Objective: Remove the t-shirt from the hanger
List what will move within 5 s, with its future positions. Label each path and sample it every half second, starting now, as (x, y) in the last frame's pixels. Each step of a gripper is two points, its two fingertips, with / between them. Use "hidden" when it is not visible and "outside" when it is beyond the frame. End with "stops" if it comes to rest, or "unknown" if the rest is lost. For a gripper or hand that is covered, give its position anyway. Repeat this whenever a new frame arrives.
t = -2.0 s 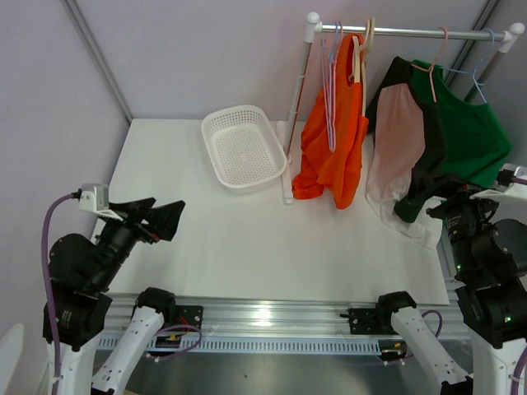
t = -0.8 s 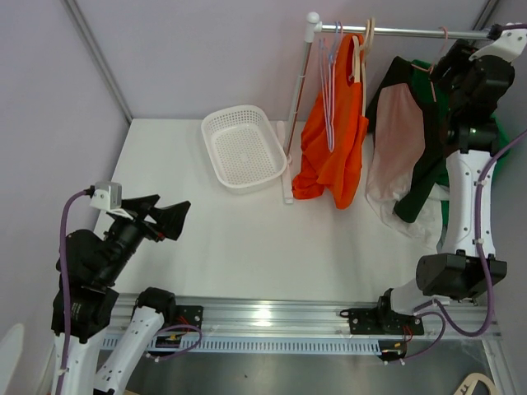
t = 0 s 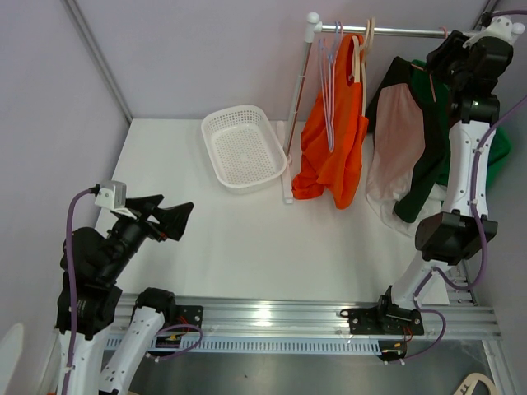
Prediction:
white t-shirt with dark green sleeves: (405, 152) (405, 152) (402, 149) (402, 143) (398, 182) (389, 233) (391, 226) (389, 230) (393, 226) (392, 229) (386, 231)
pink wire hanger: (424, 89) (424, 89) (424, 84) (423, 66) (417, 111) (413, 173) (410, 167) stops
green t-shirt: (455, 140) (455, 140) (455, 140) (454, 140) (450, 139) (445, 137) stops
robot's left gripper: (164, 195)/(192, 201) (165, 194)/(193, 201) (166, 194)/(193, 201) (169, 195)/(196, 203) (191, 197)/(211, 217) (238, 195)/(251, 222) (297, 214)/(313, 244) (323, 214)/(338, 245) (350, 232)/(359, 259) (359, 243)/(359, 243) (328, 255)/(328, 255)
robot's right gripper: (430, 55)/(446, 62) (424, 66)/(435, 71) (429, 68)/(430, 68) (427, 42)/(427, 43) (416, 103)/(417, 103) (434, 161)/(434, 161) (429, 153)/(430, 153) (426, 148)/(427, 149) (424, 146)/(424, 147) (423, 146)/(423, 147) (441, 149)/(442, 149)

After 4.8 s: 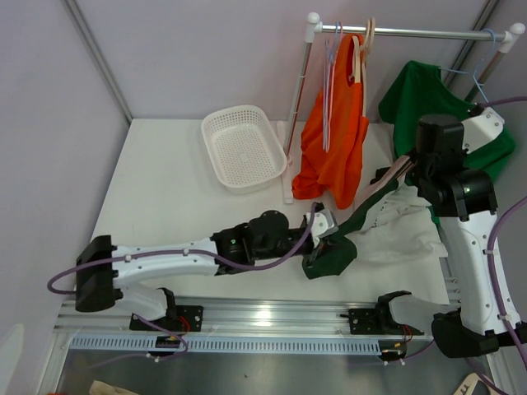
white t-shirt with dark green sleeves: (387, 228) (383, 236) (378, 243) (376, 246) (320, 244) (239, 207) (238, 144) (236, 123) (236, 122) (239, 129) (242, 166)
pink wire hanger: (416, 162) (408, 171) (401, 179) (407, 148) (405, 107) (402, 84) (399, 83) (395, 90) (392, 92) stops
robot's left gripper: (343, 246)/(343, 246) (304, 274)/(304, 274) (340, 232)/(340, 232) (336, 251)/(336, 251) (288, 234)/(288, 234) (260, 118)/(260, 118) (237, 48)/(237, 48) outside (225, 8)/(225, 8) (226, 8)/(226, 8) (243, 98)/(243, 98)
robot's right gripper: (431, 148)/(431, 148) (441, 152)/(441, 152) (412, 150)/(413, 151) (422, 127)/(423, 127) (405, 82)/(406, 82) (405, 41)/(405, 41) (396, 51)/(396, 51) (390, 63)/(391, 63) (389, 63)/(390, 64) (372, 81)/(392, 84) (378, 70)/(406, 74)

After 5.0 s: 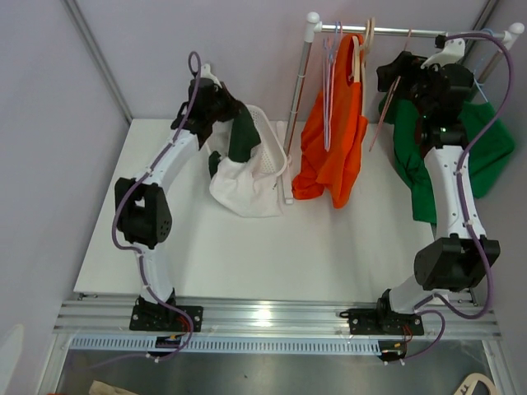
robot's left gripper: (243, 106)/(243, 106) (232, 166)/(256, 158) (216, 176)/(244, 170) (218, 202)/(242, 197) (230, 197)/(232, 197) (235, 193)/(235, 193) (244, 150)/(244, 150) (246, 115)/(247, 115) (229, 171)/(254, 162) (232, 130)/(260, 122) (232, 125)/(260, 119)
robot's right gripper: (380, 69)/(408, 73) (395, 63)/(429, 67) (390, 77)/(422, 81) (387, 80)/(420, 84) (386, 81)/(418, 85) (383, 85)/(415, 89) (379, 90)/(410, 93) (383, 89)/(414, 92) (434, 62)/(472, 68) (443, 75)/(475, 85) (458, 78)/(490, 87)

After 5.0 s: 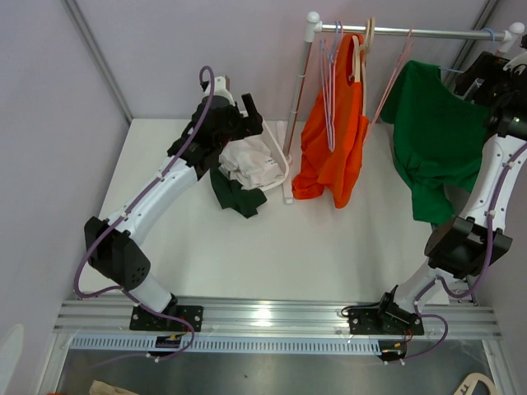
green t-shirt: (445, 137) (443, 137) (437, 138) (432, 136) (427, 135) (418, 173) (410, 211) (412, 214) (413, 212) (413, 212) (404, 234)
blue wire hanger: (468, 89) (467, 89) (463, 89) (455, 85) (448, 83) (448, 126) (446, 161) (441, 164) (438, 162) (437, 159) (428, 164)
robot's left gripper: (232, 124)/(261, 118) (239, 114)/(267, 110) (239, 112)/(267, 109) (239, 113)/(268, 110) (230, 109)/(259, 106) (234, 130)/(264, 136) (307, 211)/(328, 243) (343, 223)/(359, 259) (370, 226)/(385, 261) (389, 246)/(389, 246) (353, 300)/(353, 300)
robot's right gripper: (459, 78)/(492, 87) (461, 75)/(485, 79) (463, 74)/(468, 75) (459, 68)/(459, 68) (454, 63)/(454, 63) (459, 103)/(459, 103) (465, 141)/(465, 141) (458, 149)/(458, 149) (456, 149)/(456, 149) (453, 146)/(453, 146) (446, 144)/(446, 144)

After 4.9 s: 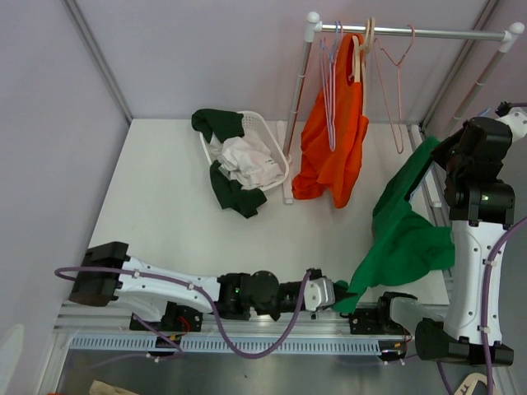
green t-shirt: (404, 234) (402, 233) (397, 220) (396, 221) (393, 226) (384, 225) (344, 206) (260, 165) (246, 152) (243, 169) (243, 174)
blue wire hanger: (429, 165) (424, 163) (425, 155) (426, 151) (424, 144) (417, 119) (415, 99) (417, 89) (409, 89) (406, 90) (399, 92)
robot's left gripper: (357, 293)/(357, 293) (353, 296)/(353, 296) (377, 228)/(377, 228) (369, 247)/(369, 247) (377, 217)/(377, 217) (361, 227)/(361, 227) (334, 157)/(334, 157) (259, 30)/(259, 30) (246, 8)/(246, 8) (228, 110)/(228, 110) (216, 153)/(236, 138)
robot's right gripper: (446, 144)/(446, 144) (443, 144)/(443, 144) (438, 129)/(438, 129) (424, 104)/(424, 104) (438, 132)/(438, 132) (425, 106)/(425, 106) (420, 71)/(420, 71) (425, 59)/(425, 59) (413, 62)/(413, 62) (405, 64)/(413, 65) (416, 57)/(432, 57)

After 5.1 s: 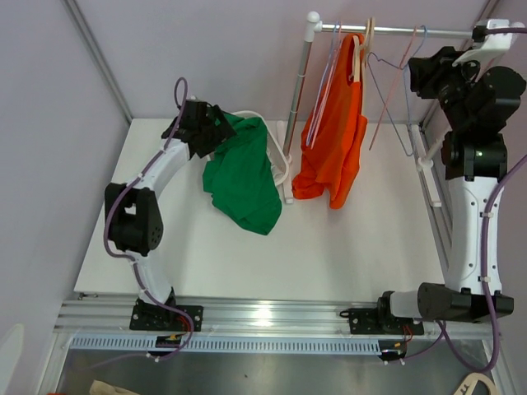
orange t-shirt: (345, 132) (345, 132) (345, 132) (345, 132) (345, 132) (345, 132) (354, 129) (361, 128) (368, 127) (365, 128) (362, 128)
beige hanger: (364, 72) (364, 72) (364, 72) (364, 72) (364, 72) (364, 72) (370, 71) (375, 70) (380, 70) stops
robot's left gripper: (215, 149)/(236, 134) (212, 132)/(239, 122) (211, 130)/(240, 122) (213, 130)/(243, 124) stops
robot's right gripper: (410, 60)/(422, 59) (359, 82)/(368, 82) (354, 82)/(363, 82) (360, 70)/(374, 70) (361, 75)/(371, 75) (360, 80)/(368, 80) (367, 80)/(367, 80) (382, 67)/(382, 67) (382, 76)/(382, 76) (379, 73)/(383, 73) (375, 77)/(376, 77)

